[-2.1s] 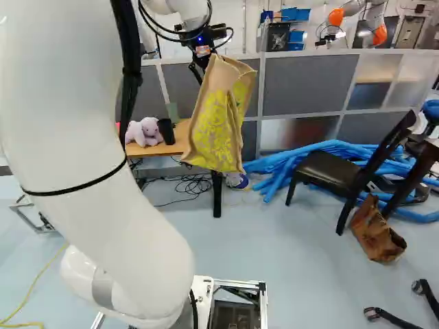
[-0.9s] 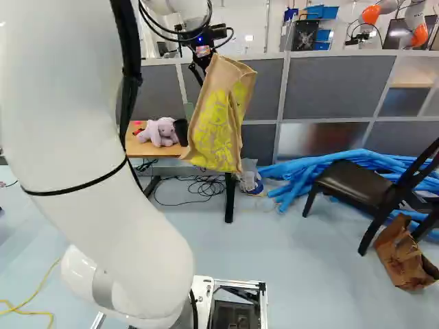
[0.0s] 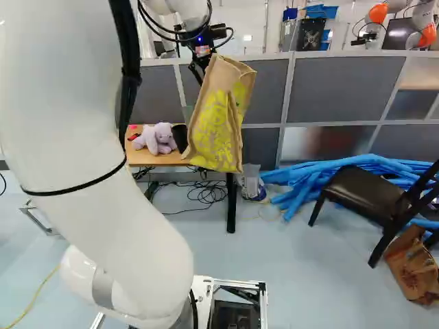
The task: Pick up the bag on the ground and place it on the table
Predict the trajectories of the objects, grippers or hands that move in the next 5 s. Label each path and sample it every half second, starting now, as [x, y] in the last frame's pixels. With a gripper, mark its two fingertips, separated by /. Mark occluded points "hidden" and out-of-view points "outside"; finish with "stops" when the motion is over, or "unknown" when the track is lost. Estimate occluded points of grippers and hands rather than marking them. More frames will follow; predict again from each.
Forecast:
tan and yellow tote bag: [218, 115] [218, 115] [218, 115] [218, 115] [218, 115] [218, 115] [219, 117] [219, 121] [221, 127] [222, 131] [222, 134]
robot's right gripper: [219, 107]/[220, 107] [219, 107]/[220, 107] [219, 107]/[220, 107] [219, 107]/[220, 107] [219, 107]/[220, 107] [218, 106]/[220, 106] [218, 106]/[219, 106] [218, 114]/[219, 113] [220, 120]/[221, 119] [220, 124]/[221, 123] [220, 128]/[221, 128]

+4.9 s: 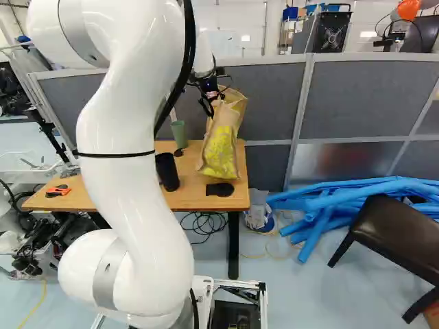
robot's right gripper: [220, 127]/[221, 127] [218, 133]/[219, 133] [217, 133]/[218, 132] [207, 133]/[227, 128] [204, 126]/[229, 120] [203, 119]/[229, 113] [202, 112]/[229, 105] [201, 104]/[228, 97] [199, 96]/[228, 88] [199, 90]/[227, 82] [199, 90]/[227, 82]

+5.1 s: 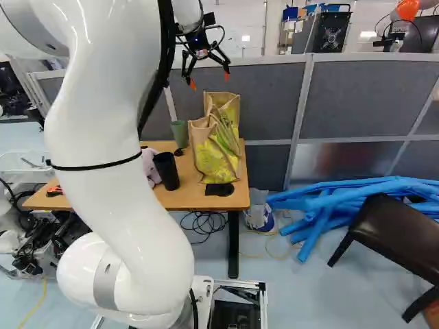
tan and yellow tote bag: [217, 139] [218, 136] [220, 131] [222, 127] [227, 122] [233, 118] [239, 115] [243, 112] stops

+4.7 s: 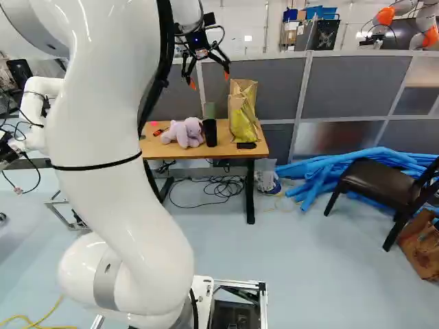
robot's right gripper: [199, 90]/[227, 82] [199, 90]/[227, 82] [199, 91]/[227, 83] [199, 95]/[227, 88] [198, 102]/[226, 95] [198, 110]/[225, 105] [196, 122]/[223, 117] [194, 133]/[222, 130] [192, 142]/[221, 141] [191, 150]/[220, 149] [190, 154]/[220, 154]

